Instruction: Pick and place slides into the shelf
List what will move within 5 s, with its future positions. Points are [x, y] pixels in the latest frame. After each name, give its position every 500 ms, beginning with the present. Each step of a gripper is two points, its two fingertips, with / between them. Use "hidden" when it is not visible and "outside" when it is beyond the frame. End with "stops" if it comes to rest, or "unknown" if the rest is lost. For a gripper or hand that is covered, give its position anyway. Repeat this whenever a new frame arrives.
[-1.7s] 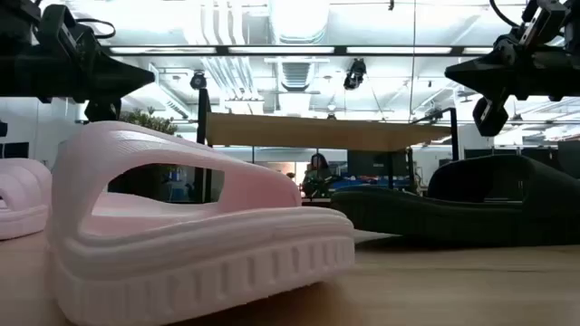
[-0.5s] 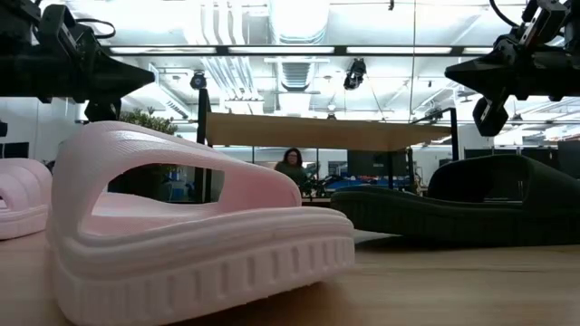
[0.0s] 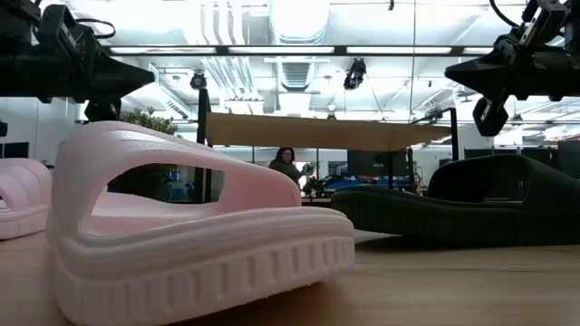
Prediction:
robot's left gripper: [153, 88]/[153, 88] [153, 88]/[153, 88] [153, 88]/[153, 88] [153, 88]/[153, 88] [155, 71]/[155, 71] [156, 46]/[151, 29] [160, 42]/[157, 26] [167, 53]/[164, 37] [167, 57]/[165, 41] [171, 66]/[170, 50] [175, 75]/[174, 60]
robot's right gripper: [445, 73]/[445, 73] [445, 72]/[445, 73] [443, 74]/[443, 74] [443, 67]/[443, 67] [446, 42]/[443, 49] outside outside outside outside outside outside

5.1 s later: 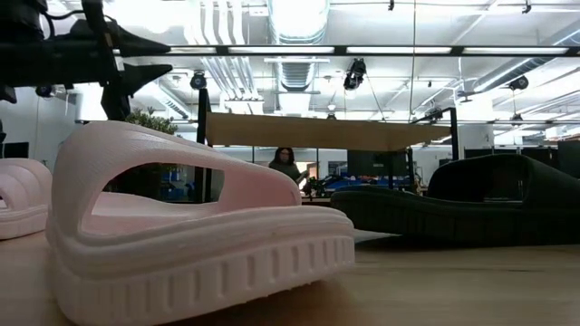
robot's left gripper: [175, 76]/[175, 62] [176, 77]/[175, 63] [177, 80]/[176, 66] [179, 85]/[179, 71] [179, 86]/[179, 71] [180, 89]/[180, 75] [180, 90]/[181, 76] [180, 89]/[180, 75] stops

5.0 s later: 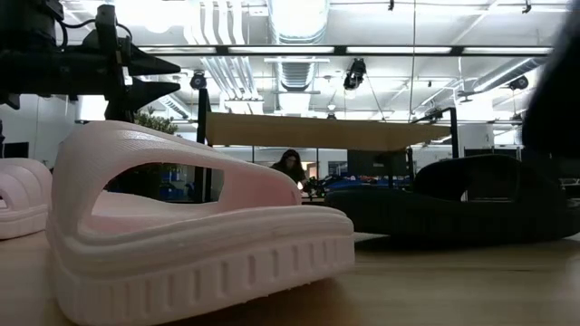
black slide sandal: [569, 91] [452, 42] [376, 10] [378, 19] [383, 42] [381, 57] [378, 66] [375, 74] [380, 92] [383, 96] [385, 101]
robot's right gripper: outside outside outside [370, 16]/[370, 16] [373, 41]/[373, 41] [368, 58]/[368, 58] [372, 56]/[372, 56] [363, 70]/[363, 70] [365, 86]/[365, 86] [367, 93]/[367, 93] [368, 94]/[368, 94]

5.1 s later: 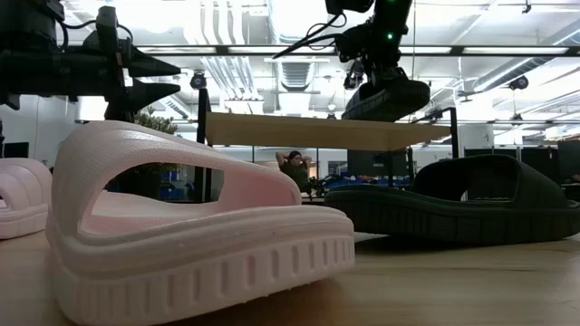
black slide sandal: [386, 101] [391, 104] [395, 107] [398, 110] stops
robot's right gripper: [370, 94]/[370, 93] [379, 96]/[379, 96] [378, 100]/[378, 100] [378, 103]/[378, 103] [380, 110]/[380, 110] [378, 110]/[378, 110] [377, 114]/[377, 111] [380, 111]/[378, 105] [390, 111]/[388, 103] [394, 81]/[394, 74] [391, 61]/[394, 61]

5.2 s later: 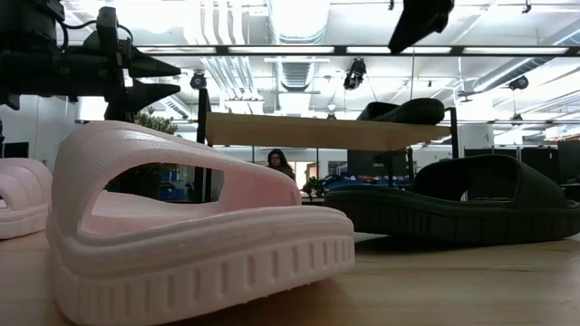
robot's right gripper: [388, 45]/[390, 50] outside outside outside outside outside [471, 33]/[472, 51] [484, 83]/[494, 111] [483, 105]/[498, 139] [472, 131]/[489, 163] [470, 169]/[489, 197]

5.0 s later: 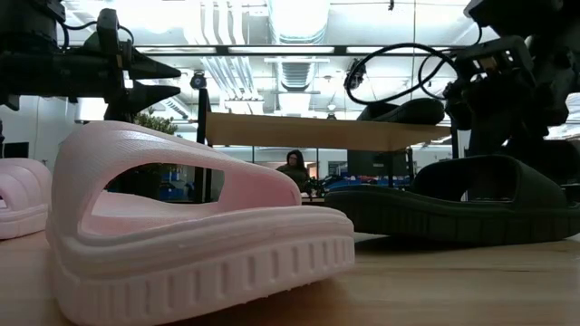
black slide sandal: [456, 203] [456, 205] [456, 205] [456, 205] [457, 205] [456, 207] [450, 193] [424, 119] [398, 45] [394, 4] [388, 0]
robot's right gripper: [470, 169]/[489, 197] [466, 175]/[484, 204] [467, 175]/[484, 203] [471, 174]/[488, 203] [480, 180]/[490, 198] [485, 187]/[486, 190] [486, 167]/[486, 167] [462, 97]/[462, 97] [440, 20]/[440, 20] outside outside

